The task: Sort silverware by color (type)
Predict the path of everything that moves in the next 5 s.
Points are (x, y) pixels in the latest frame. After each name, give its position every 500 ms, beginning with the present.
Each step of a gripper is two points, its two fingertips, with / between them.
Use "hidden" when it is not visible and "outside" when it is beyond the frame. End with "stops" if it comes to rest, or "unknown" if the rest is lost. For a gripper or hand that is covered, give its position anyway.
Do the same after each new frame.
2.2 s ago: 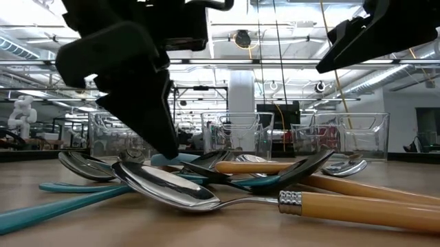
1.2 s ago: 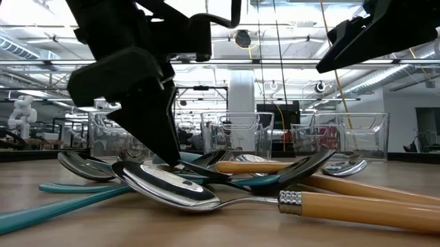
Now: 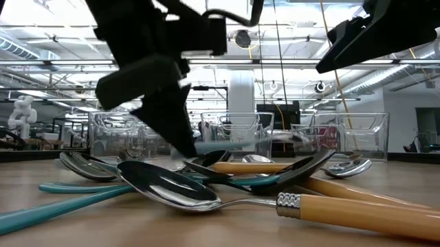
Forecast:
spoon with light blue handle: (238, 145) (245, 120) (249, 118) (262, 112) (282, 101) (292, 92) (293, 93) (298, 95) (313, 85) (340, 59) (352, 57)
robot's left gripper: (192, 150)/(192, 154) (202, 124)/(203, 127) (206, 129)/(209, 132) (229, 123)/(233, 123) (250, 113)/(255, 113) (257, 109)/(262, 108) (258, 110)/(262, 109) (258, 110)/(263, 108) (272, 91)/(286, 86) (302, 34)/(323, 20) outside
robot's right gripper: (333, 73)/(317, 78) (332, 73)/(317, 78) (324, 49)/(309, 52) (310, 94)/(298, 78) (298, 112)/(286, 91) (299, 113)/(287, 92) (299, 111)/(290, 97) (300, 112)/(297, 108) (304, 110)/(302, 108) (332, 72)/(330, 71) (342, 81)/(340, 80)

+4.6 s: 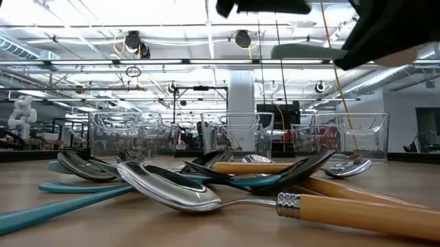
spoon with light blue handle: (345, 54) (353, 58) (385, 32) (417, 7) hidden hidden hidden hidden hidden hidden hidden
robot's left gripper: (310, 11)/outside outside outside outside outside outside outside outside outside outside outside
robot's right gripper: (337, 75)/(335, 74) (345, 76)/(343, 75) (367, 46)/(364, 47) outside outside outside outside outside outside outside outside

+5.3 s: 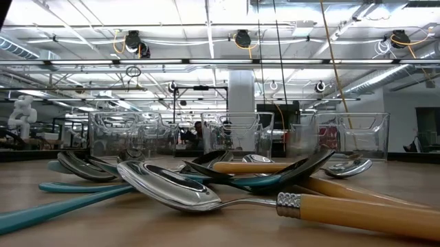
spoon with light blue handle: (302, 136) (301, 148) (299, 160) (298, 165) (298, 165) (298, 165) (298, 165) (298, 165) (298, 165) (299, 164) (308, 148)
spoon with orange handle: (293, 168) (297, 168) (300, 168) (302, 167) (302, 167) (302, 167) (302, 167) (302, 167) (301, 166) (298, 162) (298, 161)
spoon with orange handle: (311, 184) (316, 181) (320, 179) (322, 178) (322, 178) (322, 178) (322, 178) (322, 178) (322, 173) (322, 163) (319, 163)
robot's left gripper: outside outside outside (275, 16)/(277, 14) (288, 120)/(306, 116) (299, 119)/(316, 118) (301, 136)/(318, 135) (305, 144)/(322, 144) (300, 151)/(316, 153) (302, 168)/(316, 172) (308, 167)/(309, 167)

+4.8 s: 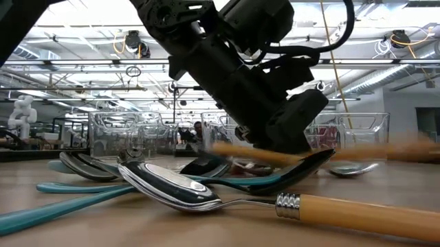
spoon with light blue handle: (300, 163) (321, 124) (345, 75) (366, 36) (386, 22) (414, 13) (436, 5) (436, 4) (439, 1) hidden (432, 10)
spoon with orange handle: (322, 156) (315, 173) (312, 180) stops
robot's left gripper: (306, 172)/(310, 173) (311, 139)/(313, 140) (349, 84)/(351, 84) (382, 17)/(385, 15) (412, 21)/(415, 19) (416, 4)/(418, 1) outside outside outside outside outside

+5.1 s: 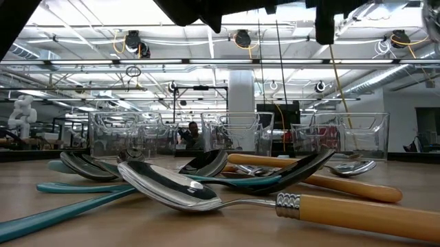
spoon with light blue handle: (432, 10) (408, 5) (390, 11) (372, 17) (351, 14) (349, 8) (341, 4) hidden (307, 43) (315, 64) (324, 92)
robot's left gripper: outside outside (396, 19)/outside (338, 36)/(352, 20) (310, 70)/(320, 63) (300, 95)/(311, 89) (318, 68)/(330, 59) (328, 53)/(342, 40) (346, 19)/outside (348, 15)/outside (346, 21)/outside
robot's right gripper: outside outside outside outside outside outside outside outside (295, 24)/(295, 25) (303, 53)/(303, 54) (310, 86)/(310, 86)

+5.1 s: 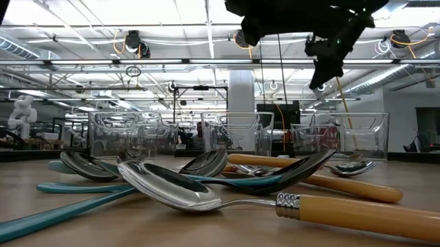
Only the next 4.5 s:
spoon with light blue handle: (325, 98) (333, 122) (334, 128) (337, 133) (338, 138) (338, 146) (338, 152) stops
robot's left gripper: (346, 21)/outside (344, 24)/(360, 1) (344, 24)/(360, 1) (344, 24)/(360, 1) (344, 25)/(360, 2) (344, 25)/(360, 3) (343, 27)/(359, 5) (330, 48)/(342, 30) (322, 57)/(335, 42) (318, 62)/(330, 49)
robot's right gripper: (310, 90)/(310, 91) (316, 108)/(316, 109) (317, 117)/(318, 118) (317, 123)/(318, 123) (317, 123)/(319, 124) (316, 123)/(319, 124) (313, 109)/(315, 110) (317, 72)/(319, 74) (332, 90)/(333, 91) (324, 82)/(322, 84)

